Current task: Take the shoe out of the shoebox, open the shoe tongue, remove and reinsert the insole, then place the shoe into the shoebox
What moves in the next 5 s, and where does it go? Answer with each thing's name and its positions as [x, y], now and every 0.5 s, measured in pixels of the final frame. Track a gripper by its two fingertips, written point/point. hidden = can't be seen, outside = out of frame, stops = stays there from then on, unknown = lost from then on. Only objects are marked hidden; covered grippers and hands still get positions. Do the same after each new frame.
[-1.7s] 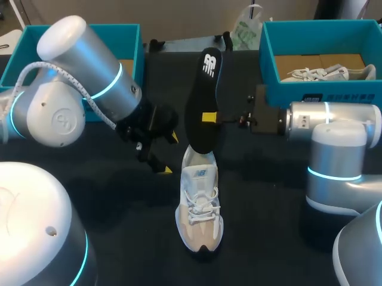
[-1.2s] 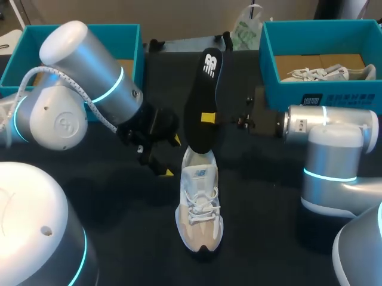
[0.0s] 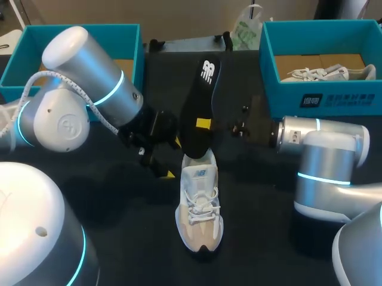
black insole: [199, 109] [199, 112] [199, 115] [203, 120] [202, 120] [199, 120] [199, 123] [200, 129] [201, 135] [201, 140] [199, 144]
robot's right gripper: [197, 123]/[197, 124] [197, 126]/[197, 127] [195, 130]/[195, 130] [199, 133]/[199, 133] [199, 134]/[199, 133] [196, 134]/[196, 134] [197, 137]/[197, 137] [198, 140]/[198, 140] [198, 149]/[198, 149] [201, 161]/[201, 161] [198, 167]/[199, 167]

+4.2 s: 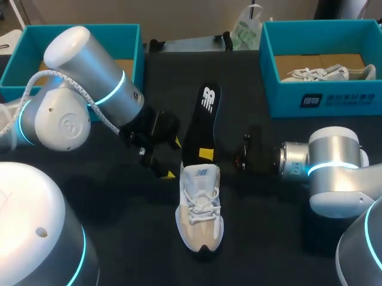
black insole: [201, 137] [200, 142] [199, 146] [198, 149] [197, 148] [197, 147] [196, 147] [197, 148] [197, 149] [198, 158] [200, 168]
robot's right gripper: [199, 153]/[199, 153] [201, 165]/[201, 165] [197, 167]/[197, 167] [196, 167]/[196, 165] [194, 164]/[194, 161] [195, 161]/[196, 157] [189, 151]/[190, 148] [185, 139]/[186, 137] [187, 140]/[187, 139] [191, 153]/[192, 152] [192, 167]/[192, 167]

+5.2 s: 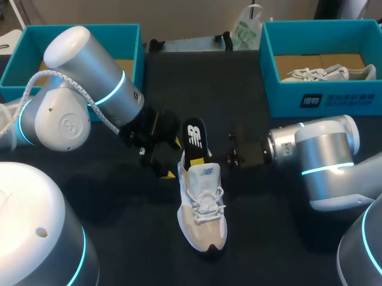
black insole: [201, 173] [200, 172] [200, 174] [201, 178] [204, 189] [203, 188] [203, 188] [203, 191] [203, 193] [204, 195] [205, 197]
robot's right gripper: [191, 166]/[191, 165] [190, 159]/[190, 157] [189, 145]/[189, 144] [192, 151]/[192, 151] [194, 166]/[194, 166] [189, 161]/[190, 159] [189, 150]/[189, 149] [194, 163]/[194, 163] [190, 160]/[191, 157] [191, 153]/[191, 153] [192, 164]/[193, 164]

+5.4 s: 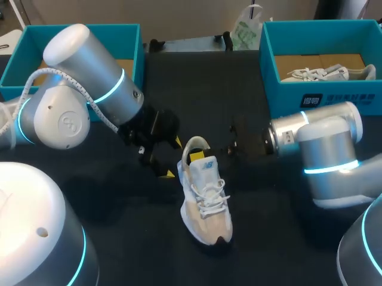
black insole: [207, 194] [219, 192] [222, 193] stops
white and beige sneaker: [205, 192] [219, 189] [221, 192] stops
robot's left gripper: [178, 150]/[171, 176] [173, 148]/[167, 174] [171, 147]/[164, 173] [170, 147]/[163, 172] [165, 143]/[157, 169] [146, 132]/[137, 158] [120, 112]/[110, 137] [107, 101]/[91, 126] [83, 82]/[62, 104] [76, 72]/[52, 92] [74, 70]/[49, 90]
robot's right gripper: [191, 159]/[194, 158] [193, 156]/[197, 155] [192, 158]/[198, 155] [196, 156]/[204, 153] [201, 144]/[210, 140] [201, 124]/[216, 120] [200, 115]/[220, 111] [193, 119]/[215, 108] [194, 126]/[210, 116] [188, 131]/[201, 124] [181, 143]/[195, 135]

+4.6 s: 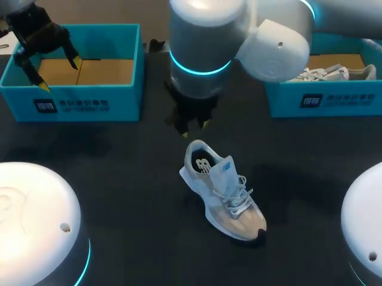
robot's right gripper: [186, 134]/[199, 126] [180, 146]/[195, 137] [194, 154]/[202, 150] [197, 148]/[197, 148] [195, 159]/[195, 159] [204, 162]/[204, 162] [209, 166]/[209, 166] [206, 169]/[206, 169] [217, 165]/[217, 165] [209, 168]/[209, 168] [203, 170]/[203, 170]

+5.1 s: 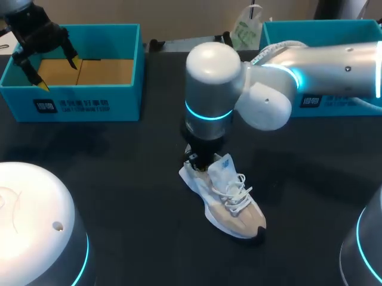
robot's right gripper: [203, 170]/[203, 170] [207, 172]/[207, 172] [215, 175]/[222, 171] [206, 179]/[226, 164] [203, 179]/[226, 161] [202, 177]/[226, 160] [205, 182]/[231, 165] [212, 190]/[241, 173] [221, 179]/[234, 170] [212, 174]/[219, 168] [211, 173]/[218, 166]

